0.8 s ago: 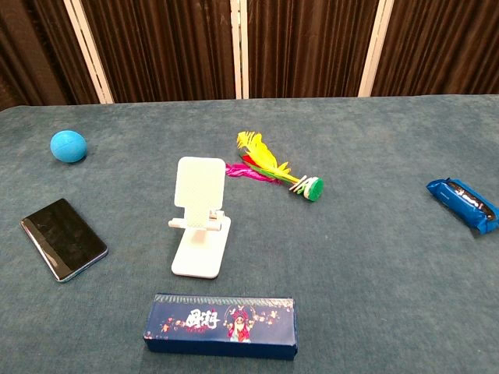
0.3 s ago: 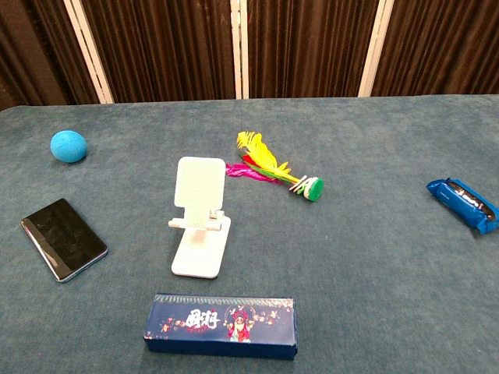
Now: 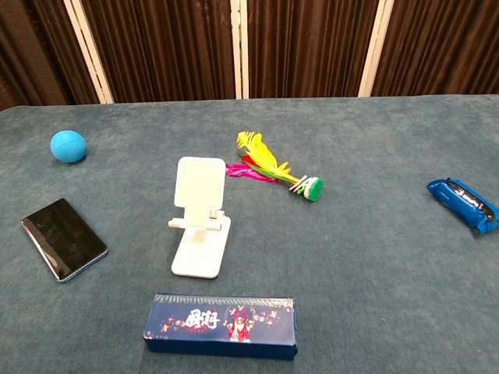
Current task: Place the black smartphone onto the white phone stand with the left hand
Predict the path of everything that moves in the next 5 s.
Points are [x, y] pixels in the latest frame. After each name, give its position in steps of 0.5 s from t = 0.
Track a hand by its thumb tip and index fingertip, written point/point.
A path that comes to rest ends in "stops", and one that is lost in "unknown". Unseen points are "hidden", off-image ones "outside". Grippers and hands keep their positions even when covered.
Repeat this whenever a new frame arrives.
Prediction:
black smartphone: [64, 239] [64, 239] [64, 239] [65, 239] [58, 225] [66, 174] [121, 136] [169, 137] [196, 152] [197, 161] [199, 166]
left robot hand: outside [0, 238]/[58, 182] [28, 251]/[85, 202] [42, 258]/[94, 219] [39, 247]/[85, 213] [47, 193]/[94, 158] [97, 149]/[153, 126] [141, 148]/[202, 142] [166, 164]/[227, 169] [167, 175]/[228, 180] [160, 179]/[255, 186]

